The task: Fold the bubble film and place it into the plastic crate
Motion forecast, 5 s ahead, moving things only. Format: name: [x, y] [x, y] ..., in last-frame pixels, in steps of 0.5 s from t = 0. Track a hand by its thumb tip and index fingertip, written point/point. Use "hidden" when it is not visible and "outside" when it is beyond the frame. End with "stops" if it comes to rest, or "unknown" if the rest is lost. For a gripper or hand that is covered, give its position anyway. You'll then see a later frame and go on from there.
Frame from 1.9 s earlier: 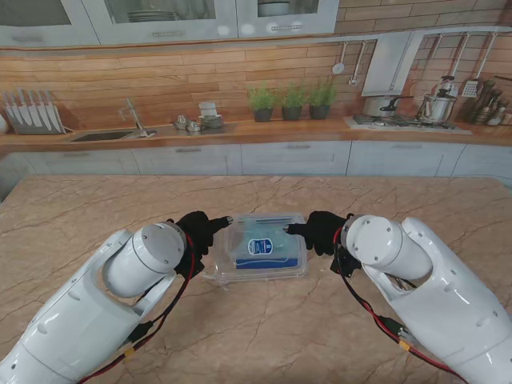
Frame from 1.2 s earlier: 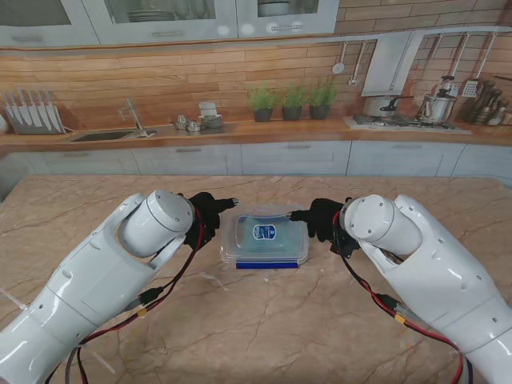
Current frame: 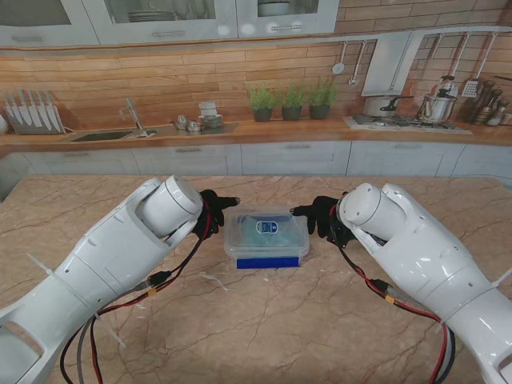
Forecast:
clear plastic lid with blue label: [266, 230] [266, 234] [265, 234] [265, 235] [265, 235] [265, 235] [262, 245] [261, 252] stops
clear plastic box with blue latches: [266, 241] [266, 241] [266, 241] [265, 241] [265, 241] [265, 242] [262, 251] [261, 257] stops
light blue bubble film: [266, 242] [266, 242] [266, 242] [265, 242] [265, 242] [265, 242] [262, 252] [261, 259] stops
left hand: [238, 200]/[222, 222] [237, 211]/[221, 232] [234, 214]/[218, 233] [234, 218]/[222, 237] [242, 234]/[233, 255] [250, 250]/[245, 274] [242, 247]/[234, 270] [238, 246]/[224, 267] [238, 249]/[219, 266] stops
right hand: [291, 211]/[311, 233] [291, 213]/[310, 235] [294, 218]/[310, 238] [293, 210]/[307, 227] [286, 205]/[297, 219] [278, 201]/[287, 210] [282, 221]/[293, 234] [288, 232]/[301, 249] [291, 227]/[303, 247] [280, 224]/[292, 242] [269, 223]/[286, 235]

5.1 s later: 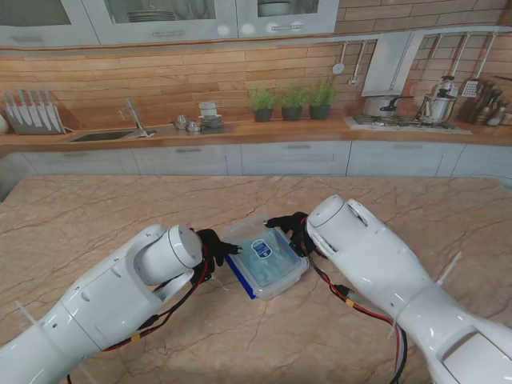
clear plastic lid with blue label: [262, 252] [264, 251] [265, 252] [266, 252] [265, 252] [261, 251] [257, 246] [253, 237] stops
clear plastic box with blue latches: [262, 258] [264, 257] [265, 258] [266, 258] [265, 258] [262, 257] [258, 252] [254, 243] stops
light blue bubble film: [262, 259] [264, 258] [265, 259] [266, 259] [265, 259] [262, 258] [258, 253] [254, 245] stops
left hand: [240, 249]/[221, 265] [242, 250]/[222, 265] [243, 249]/[222, 265] [243, 249]/[223, 266] [246, 247]/[226, 264] [245, 243]/[224, 261] [241, 235]/[221, 253] [235, 220]/[219, 240] [230, 222]/[216, 242] [232, 224]/[218, 243] [238, 218]/[227, 240]
right hand: [266, 223]/[285, 233] [266, 223]/[287, 232] [269, 223]/[289, 231] [268, 227]/[288, 229] [266, 228]/[284, 226] [265, 228]/[282, 225] [265, 223]/[282, 224] [268, 214]/[283, 224] stops

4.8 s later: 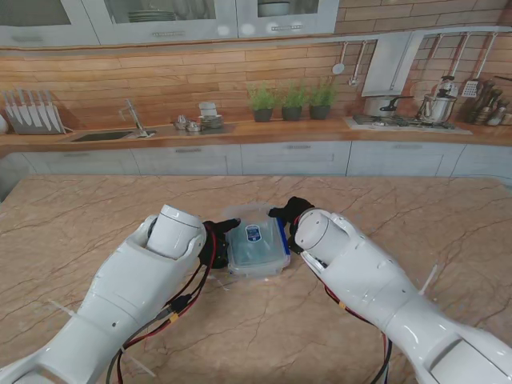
left hand: [239, 221]/[226, 242] [236, 213]/[229, 238] [237, 216]/[229, 238] [235, 221]/[226, 239] [238, 225]/[225, 239] [242, 226]/[224, 239] [241, 228]/[223, 239] [244, 230]/[225, 241] [239, 227]/[220, 239] [227, 219]/[206, 230] [220, 223]/[204, 222]
right hand: [269, 213]/[284, 224] [271, 210]/[286, 222] [271, 211]/[286, 222] [270, 212]/[286, 223] [270, 213]/[286, 224] [268, 215]/[286, 225] [267, 217]/[286, 226] [268, 217]/[286, 227] [272, 216]/[289, 229] [280, 214]/[295, 227] [281, 222]/[293, 220]

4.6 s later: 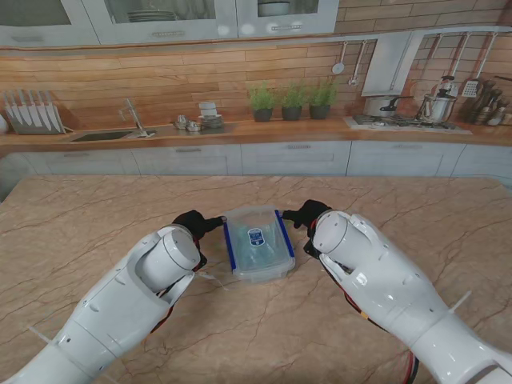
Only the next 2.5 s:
left hand: [225, 218]/[204, 229] [219, 224]/[204, 221] [214, 230]/[205, 213] [209, 242]/[205, 212] [205, 257]/[205, 217] [211, 262]/[215, 223]
right hand: [281, 214]/[296, 226] [281, 224]/[292, 219] [282, 234]/[288, 212] [281, 246]/[283, 209] [277, 269]/[272, 222] [278, 267]/[271, 218]

